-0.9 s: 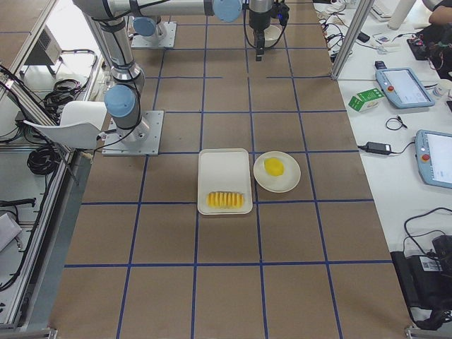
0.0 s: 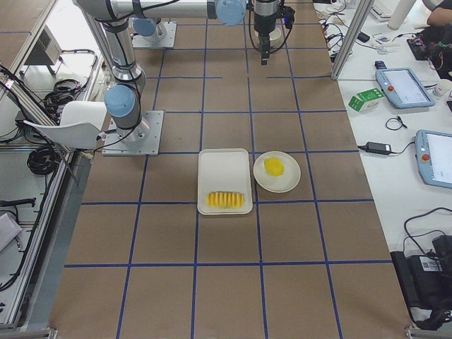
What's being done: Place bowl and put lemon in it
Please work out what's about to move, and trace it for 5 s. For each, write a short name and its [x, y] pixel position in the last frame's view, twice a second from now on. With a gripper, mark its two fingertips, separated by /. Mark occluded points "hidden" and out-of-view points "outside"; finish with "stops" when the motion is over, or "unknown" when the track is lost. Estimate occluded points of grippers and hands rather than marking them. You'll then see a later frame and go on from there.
white bowl: [268, 35] [268, 35] [268, 35] [268, 35] [268, 35] [268, 36] [268, 37] hidden hidden [256, 68] [257, 68]
yellow lemon: [274, 167] [274, 167] [274, 167] [274, 167] [274, 167] [275, 168] [278, 168] [282, 140] [282, 109] [274, 74] [265, 60]
right gripper: [264, 65]/[264, 59] [271, 99]/[271, 92] [277, 132]/[277, 125] [279, 155]/[279, 147] [278, 170]/[278, 161] [277, 175]/[277, 166] [276, 174]/[276, 166] [281, 146]/[281, 138] [280, 115]/[280, 107] [273, 79]/[273, 71] [264, 66]/[264, 59]
left gripper: outside outside [270, 19]/[270, 15] [269, 23]/[269, 19] [269, 30]/[269, 25] [268, 32]/[268, 28] [266, 33]/[266, 30] [259, 46]/[259, 43] [254, 56]/[254, 54] [255, 62]/[255, 59] [256, 44]/[256, 40]

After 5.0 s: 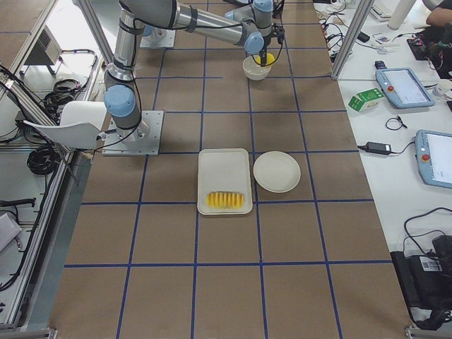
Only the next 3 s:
yellow lemon: [265, 60] [261, 63] [258, 66] stops
right gripper: [263, 66]/[263, 59] [261, 68]/[261, 61] [258, 70]/[258, 64] [254, 67]/[254, 62] [249, 62]/[249, 56] [244, 59]/[244, 53] [242, 58]/[242, 52]

